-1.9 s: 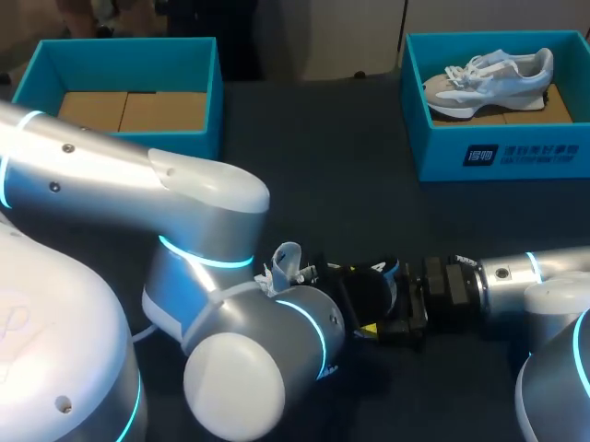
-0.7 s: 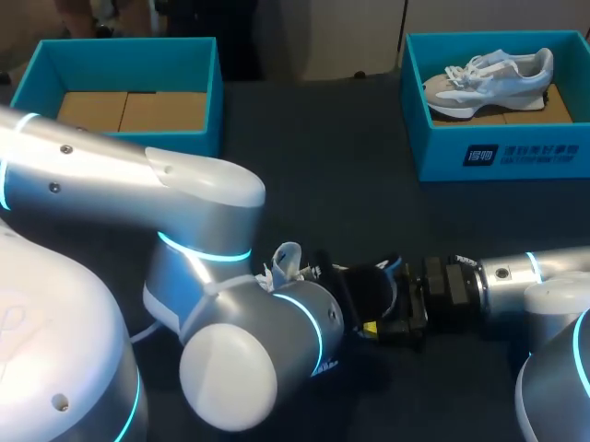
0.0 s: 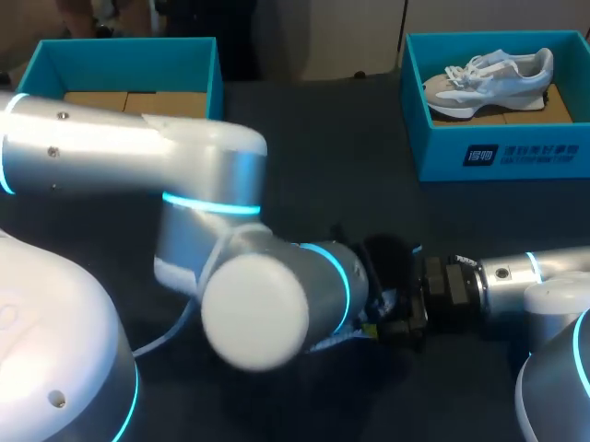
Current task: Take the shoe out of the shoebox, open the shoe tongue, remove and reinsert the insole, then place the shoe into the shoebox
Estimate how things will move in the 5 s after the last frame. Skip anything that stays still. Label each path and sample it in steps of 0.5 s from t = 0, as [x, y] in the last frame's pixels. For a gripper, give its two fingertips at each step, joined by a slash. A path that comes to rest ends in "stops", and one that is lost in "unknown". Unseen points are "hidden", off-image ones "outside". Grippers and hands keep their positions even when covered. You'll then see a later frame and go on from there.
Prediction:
blue and black insole: [332, 291] [350, 268] [361, 251] [357, 245] [366, 221] [378, 201] [370, 203] [375, 185] [386, 146] [388, 141] [367, 139]
robot's left gripper: [375, 264]/[377, 266] [393, 244]/[394, 246] [407, 222]/[408, 224] [400, 221]/[401, 223] [404, 191]/[406, 193] [414, 162]/[415, 164] [404, 165]/[405, 167] [405, 148]/[406, 150] [412, 103]/[413, 104] [407, 93]/[408, 94] [379, 96]/[379, 97]

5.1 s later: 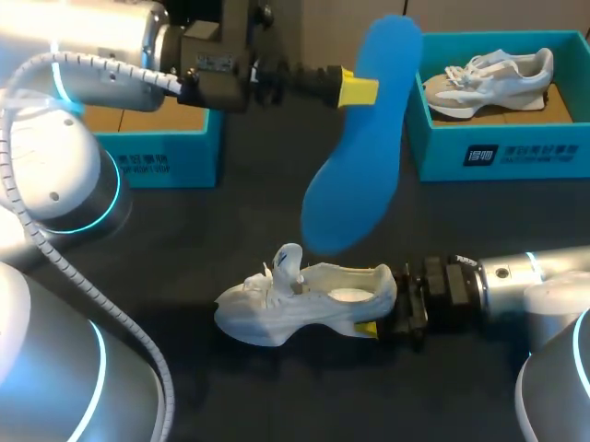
blue and black insole: [362, 139] [349, 136] [336, 137] [327, 144] [323, 148] stops
robot's left gripper: [377, 94]/[377, 95] [369, 85]/[369, 86] [347, 83]/[347, 84] [331, 99]/[331, 100] stops
robot's right gripper: [354, 326]/[352, 288] [354, 326]/[352, 288] [354, 326]/[352, 288] [354, 326]/[352, 288] [357, 326]/[354, 283] [373, 322]/[369, 280] [377, 314]/[369, 271] [371, 313]/[363, 270] [360, 315]/[354, 271] [363, 303]/[359, 260] [367, 300]/[363, 257]

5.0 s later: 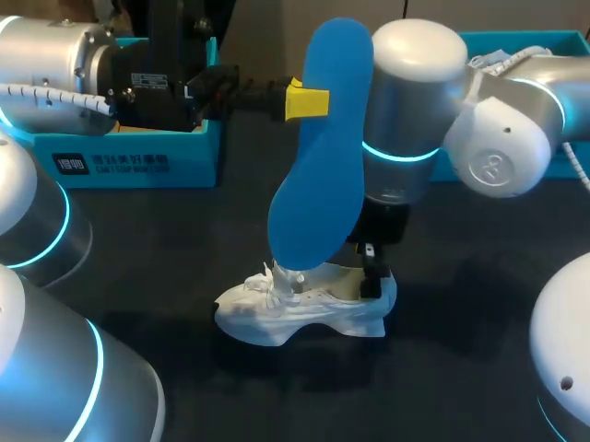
white sneaker: [305, 303] [305, 303] [305, 303] [305, 303] [305, 303] [304, 302] [300, 295] [297, 288] [298, 282] [306, 275] [313, 276]
robot's right gripper: [367, 300]/[363, 257] [361, 290]/[357, 247] [347, 282]/[341, 240] [336, 291]/[332, 251] [332, 289]/[331, 272] [332, 284]/[332, 282] [330, 274]/[330, 272] [329, 271]/[329, 270] [328, 277]/[329, 275] [340, 277]/[341, 277] [346, 279]/[348, 279]

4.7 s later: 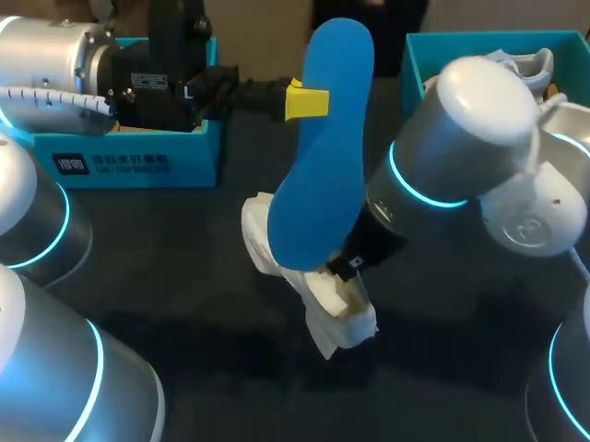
white sneaker: [309, 272] [315, 278] [322, 285] [328, 291] [330, 291] stops
robot's right gripper: [340, 279]/[342, 278] [355, 281]/[356, 281] [352, 298]/[354, 298] [351, 309]/[352, 309] [353, 307]/[355, 307] [353, 309]/[354, 310] [340, 309]/[361, 311] [319, 284]/[367, 290] [344, 246]/[386, 259] [362, 235]/[400, 253] [387, 172]/[405, 204]

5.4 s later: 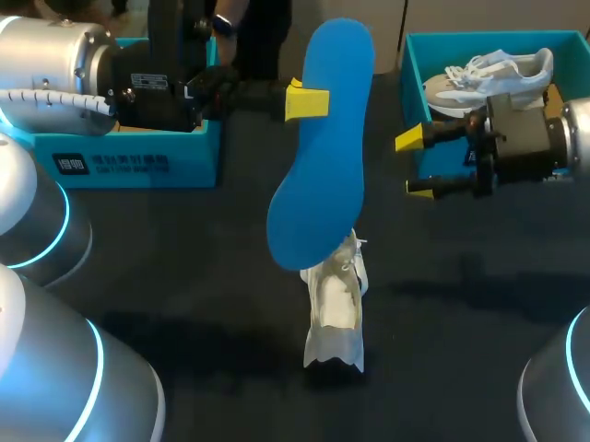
blue and black insole: [323, 148] [323, 148] [323, 148] [321, 132] [307, 105] [297, 94] [297, 103] [301, 117] [303, 138] [298, 148] [295, 151]
robot's left gripper: [329, 100]/[328, 101] [329, 100]/[328, 101] [329, 100]/[328, 101] [321, 89]/[320, 91] [299, 63]/[298, 65] [301, 69]/[300, 73] [295, 90]/[294, 94] [298, 108]/[297, 112] [298, 136]/[297, 139] [290, 155]/[290, 158] [289, 159]/[288, 161]
robot's right gripper: [396, 151]/[406, 188] [404, 124]/[408, 167] [405, 118]/[404, 162] stops

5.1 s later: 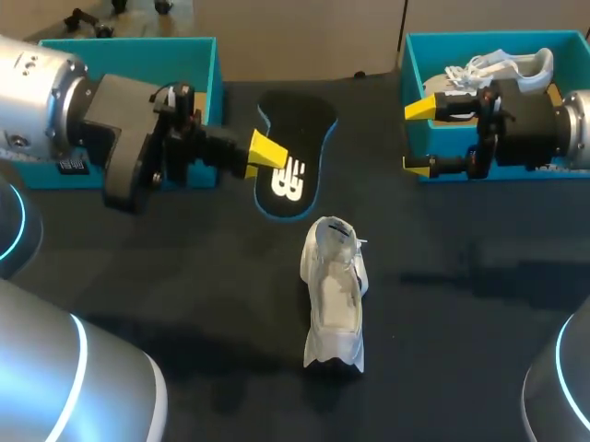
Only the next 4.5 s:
blue and black insole: [294, 152] [293, 155] [293, 157] [292, 159] [293, 163] [301, 165] [301, 165] [309, 162] [316, 164] [322, 166]
robot's left gripper: [286, 161]/[285, 164] [278, 178]/[277, 179] [279, 191]/[279, 191] [282, 180]/[282, 181] [282, 184]/[282, 185] [290, 185]/[290, 186] [290, 183]/[290, 183] [298, 182]/[298, 182] [306, 183]/[306, 183] [315, 184]/[315, 185]
robot's right gripper: [405, 117]/[404, 161] [405, 117]/[403, 161] [405, 117]/[404, 161] [405, 117]/[404, 161] [405, 117]/[404, 161] [405, 117]/[404, 161] [404, 117]/[403, 161] [386, 124]/[386, 165] [372, 128]/[373, 165] [361, 134]/[363, 170]

